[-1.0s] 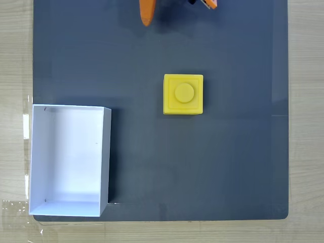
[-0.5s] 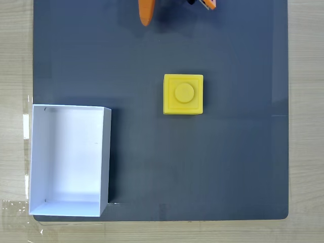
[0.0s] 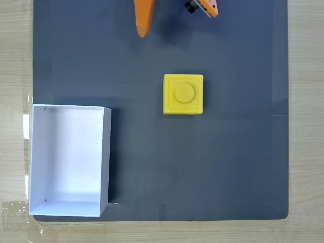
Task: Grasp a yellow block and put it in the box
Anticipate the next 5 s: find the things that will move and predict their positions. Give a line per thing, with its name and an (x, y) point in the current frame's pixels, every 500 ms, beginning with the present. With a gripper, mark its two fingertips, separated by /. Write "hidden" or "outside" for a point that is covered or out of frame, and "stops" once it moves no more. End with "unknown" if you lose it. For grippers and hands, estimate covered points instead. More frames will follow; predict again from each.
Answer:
yellow block: (183, 94) (183, 94) (183, 94) (183, 93) (183, 92) (161, 119) (43, 179) (53, 168) (69, 171) (75, 177) (75, 177)
gripper: (146, 36)/(146, 37) (177, 51)/(178, 55) (179, 57)/(179, 112) (181, 73)/(182, 121) (181, 80)/(182, 107) (182, 107)/(183, 139) (41, 163)/(10, 197) (63, 156)/(48, 184) (77, 157)/(61, 201) (74, 169)/(52, 231) (127, 69)/(126, 74)

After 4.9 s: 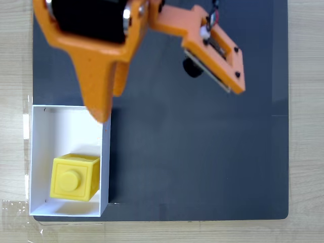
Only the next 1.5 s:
gripper: (117, 96)/(111, 114) (152, 17)/(152, 18) (153, 26)/(153, 27) (154, 26)/(154, 27)

